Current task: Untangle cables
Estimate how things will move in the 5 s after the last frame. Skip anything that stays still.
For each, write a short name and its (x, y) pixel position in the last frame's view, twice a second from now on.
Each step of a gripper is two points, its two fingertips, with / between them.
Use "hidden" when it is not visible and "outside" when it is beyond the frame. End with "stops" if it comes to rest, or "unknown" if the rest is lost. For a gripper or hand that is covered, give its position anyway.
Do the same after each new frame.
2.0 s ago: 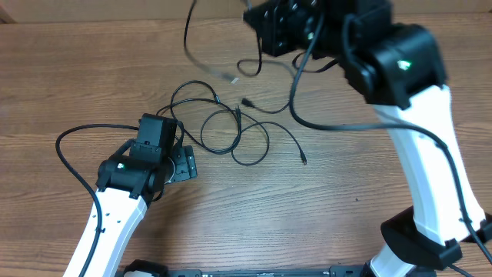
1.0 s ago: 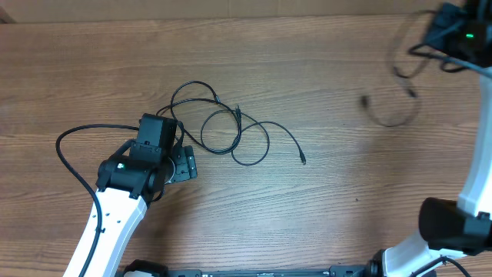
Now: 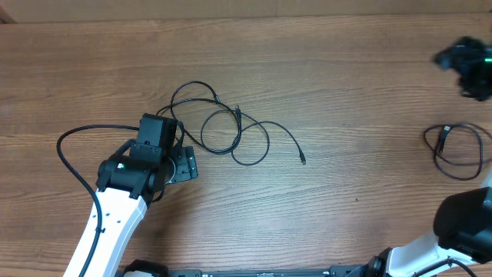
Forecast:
robot's left gripper: (158, 169)/(190, 163) (124, 186)/(154, 167) (128, 186)/(158, 167) (129, 185)/(161, 167) stops
robot's right gripper: (430, 59)/(453, 78) (307, 80)/(336, 82) (235, 118)/(258, 113) (224, 130)/(241, 127) (230, 130)/(234, 130) (223, 136)/(232, 136) (218, 136)/(227, 136) (223, 139)/(223, 139) (223, 140)/(223, 140) (223, 140)/(223, 140) (229, 136)/(229, 136)

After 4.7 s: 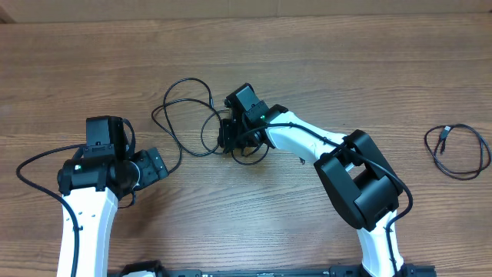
long black cable with silver plugs: (186, 125) (186, 125) (186, 125) (186, 125) (186, 125) (186, 125) (192, 122) (200, 118) (324, 68) (419, 79) (437, 106)
robot's right gripper: (222, 141)/(222, 141) (238, 126)/(238, 126) (230, 115)/(245, 112) (215, 126)/(232, 120) (216, 127)/(230, 122) (216, 130)/(223, 128) (223, 132)/(223, 132) (254, 84)/(254, 84) (376, 1)/(376, 1) (490, 47)/(490, 47) outside

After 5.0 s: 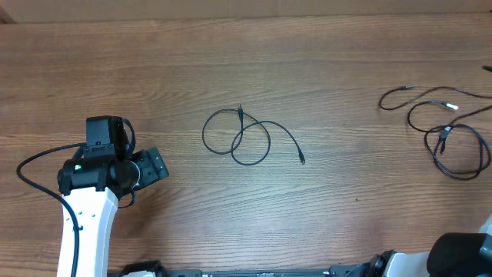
long black cable with silver plugs: (437, 106) (440, 140) (440, 146) stops
thin black cable: (251, 136) (251, 136) (251, 136) (251, 136) (251, 136) (251, 136) (270, 128) (318, 107) (367, 87) (415, 88) (433, 104)
robot's left gripper: (129, 185)/(162, 168) (129, 185)/(162, 168) (134, 181)/(167, 168) (153, 177)/(188, 171) (157, 177)/(193, 173) stops
robot's right gripper: outside (489, 55)/outside (329, 83)/(360, 89) (269, 98)/(301, 89) (253, 118)/(275, 110) (251, 133)/(269, 127) (262, 136)/(263, 136) (272, 112)/(272, 112) (393, 39)/(393, 39) outside outside

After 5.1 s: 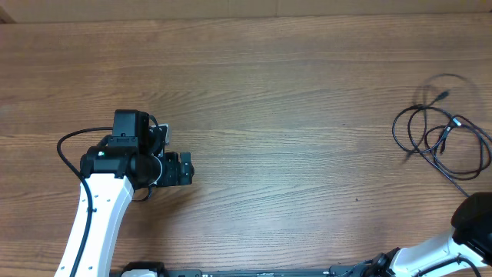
thin black cable: (437, 108) (415, 113) stops
robot's left gripper: (158, 177)/(193, 172) (159, 168)/(194, 164) (149, 173)/(188, 168) (139, 194)/(180, 189) (120, 192)/(168, 191) (121, 198)/(168, 197) stops
robot's right gripper: outside (458, 54)/(485, 79) (356, 74)/(397, 82) (373, 74)/(420, 83) (374, 125)/(420, 131) (381, 140)/(429, 148) (381, 143)/(429, 151) (386, 137)/(435, 143) (387, 134)/(436, 132) (372, 147)/(417, 142) (354, 154)/(393, 153)

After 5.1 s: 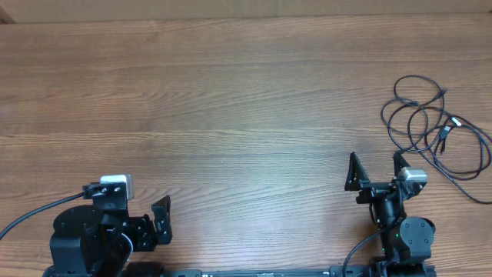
robot's left gripper: (122, 201)/(169, 199) (122, 201)/(169, 199) (122, 201)/(169, 199) (120, 183)/(167, 181) (129, 160)/(173, 162) (119, 151)/(166, 152) (131, 163)/(173, 162) stops

